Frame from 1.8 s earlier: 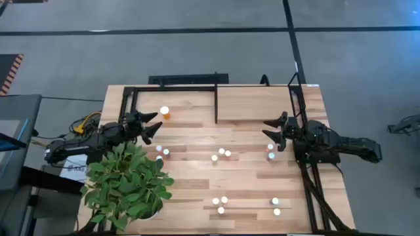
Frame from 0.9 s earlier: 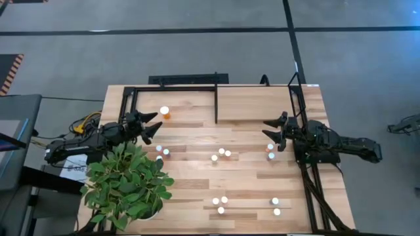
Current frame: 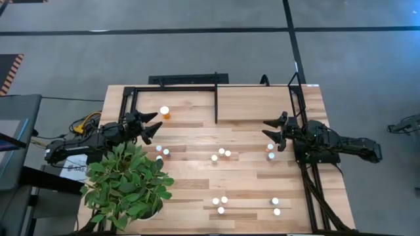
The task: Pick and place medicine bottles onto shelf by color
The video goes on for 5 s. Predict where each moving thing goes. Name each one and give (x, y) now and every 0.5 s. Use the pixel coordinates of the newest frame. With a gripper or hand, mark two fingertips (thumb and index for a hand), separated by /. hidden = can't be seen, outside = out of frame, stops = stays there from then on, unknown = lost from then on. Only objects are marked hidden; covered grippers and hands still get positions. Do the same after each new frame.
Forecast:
robot's right gripper: (261, 131)/(263, 122) (261, 131)/(263, 122) (261, 131)/(263, 122) (261, 132)/(262, 123) (268, 124)/(269, 115) (272, 121)/(273, 111) (277, 115)/(277, 106) (268, 109)/(270, 101) (260, 106)/(266, 106) (265, 124)/(275, 126) (267, 138)/(278, 139)

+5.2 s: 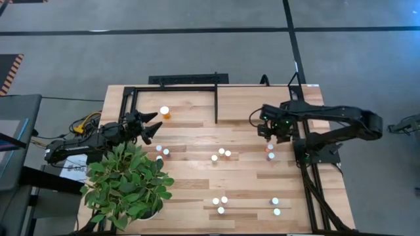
small orange medicine bottle with white cap: (269, 148) (269, 148) (269, 148) (269, 148) (269, 147) (271, 134) (277, 122) (271, 111) (262, 99) (258, 92) (257, 91)
robot's right gripper: (266, 142)/(277, 143) (265, 147)/(275, 149) (263, 150)/(274, 150) (263, 148)/(271, 148) (264, 148)/(270, 149) (267, 135)/(272, 136) (273, 125)/(279, 124) (268, 112)/(273, 110) (260, 100)/(264, 99) (255, 94)/(260, 93) (254, 92)/(259, 91)

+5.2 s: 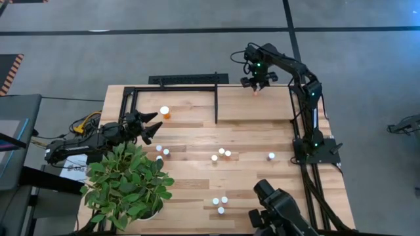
robot's right gripper: (254, 91)/(259, 90) (253, 91)/(260, 90) (253, 90)/(262, 89) (264, 98)/(274, 97) (272, 130)/(282, 130) (270, 153)/(280, 153) (266, 158)/(276, 157) (265, 158)/(274, 157) (265, 158)/(273, 157) (266, 158)/(272, 157) (265, 149)/(271, 149)

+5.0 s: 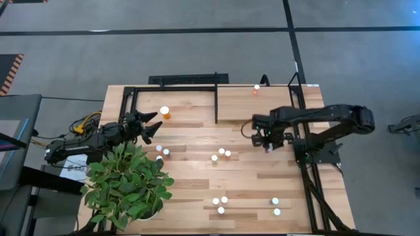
small purple medicine bottle with white cap: (269, 149) (272, 122) (270, 105) (272, 99) (273, 94) (271, 91) (269, 90) stops
gloved human hand: outside outside outside outside (291, 227)/(289, 216) (289, 220)/(287, 208) (286, 217)/(284, 205) (284, 214)/(282, 202) (283, 214)/(281, 203) (285, 218)/(282, 206) (289, 225)/(285, 212)
robot's right gripper: (265, 149)/(271, 149) (269, 122)/(274, 122) (266, 106)/(272, 107) (267, 97)/(271, 100) (269, 92)/(273, 96) (268, 89)/(271, 94) (264, 91)/(268, 95) (263, 87)/(267, 91) (261, 87)/(266, 92) (263, 81)/(269, 89) (268, 84)/(277, 90)

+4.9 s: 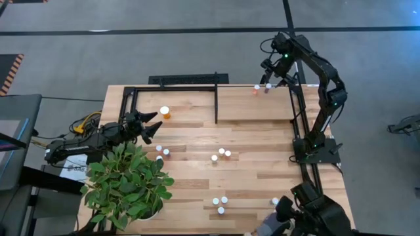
robot's right gripper: (267, 82)/(276, 88) (269, 88)/(279, 92) (252, 106)/(264, 108) (237, 137)/(249, 136) (230, 159)/(240, 154) (227, 163)/(235, 155) (224, 158)/(233, 150) (222, 159)/(234, 149) (222, 159)/(232, 150) (224, 159)/(231, 152) (225, 157)/(230, 154)

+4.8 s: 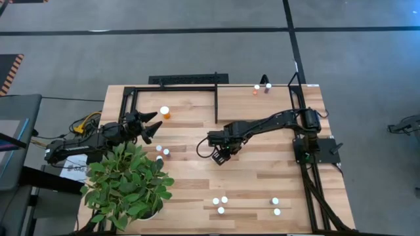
small orange medicine bottle with white cap: hidden hidden hidden (245, 109) (247, 101) (245, 93) (243, 91) (244, 89) stops
gloved human hand: outside outside outside outside outside outside outside (245, 230)/(240, 220) (247, 226)/(243, 217) (249, 224)/(245, 213) (250, 223)/(246, 212)
robot's right gripper: (225, 158)/(230, 154) (228, 157)/(233, 153) (232, 143)/(238, 141) (239, 119)/(245, 119) (241, 98)/(247, 99) (240, 95)/(246, 95) (238, 91)/(243, 91) (240, 89)/(245, 91) stops

